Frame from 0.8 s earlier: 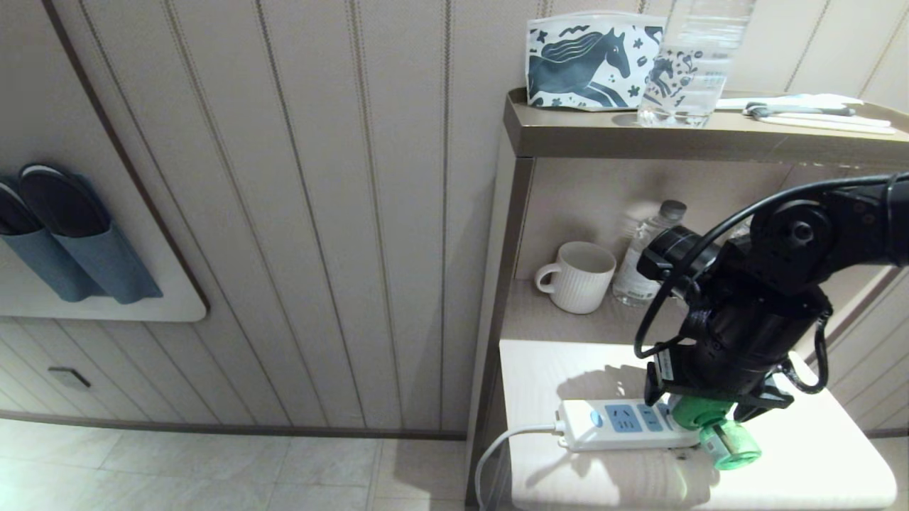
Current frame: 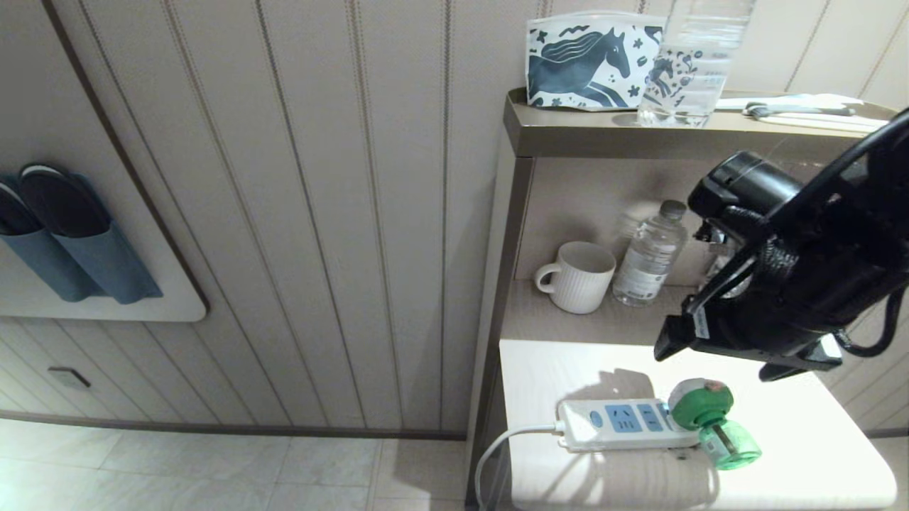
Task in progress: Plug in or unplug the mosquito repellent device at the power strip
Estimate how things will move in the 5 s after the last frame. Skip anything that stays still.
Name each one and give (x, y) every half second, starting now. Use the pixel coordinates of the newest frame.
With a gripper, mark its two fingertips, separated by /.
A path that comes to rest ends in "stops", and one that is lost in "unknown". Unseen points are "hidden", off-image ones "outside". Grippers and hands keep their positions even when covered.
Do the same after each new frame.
robot's right gripper: (660, 364)/(765, 380) (728, 347)/(846, 365) (882, 371)/(907, 376) outside outside stops

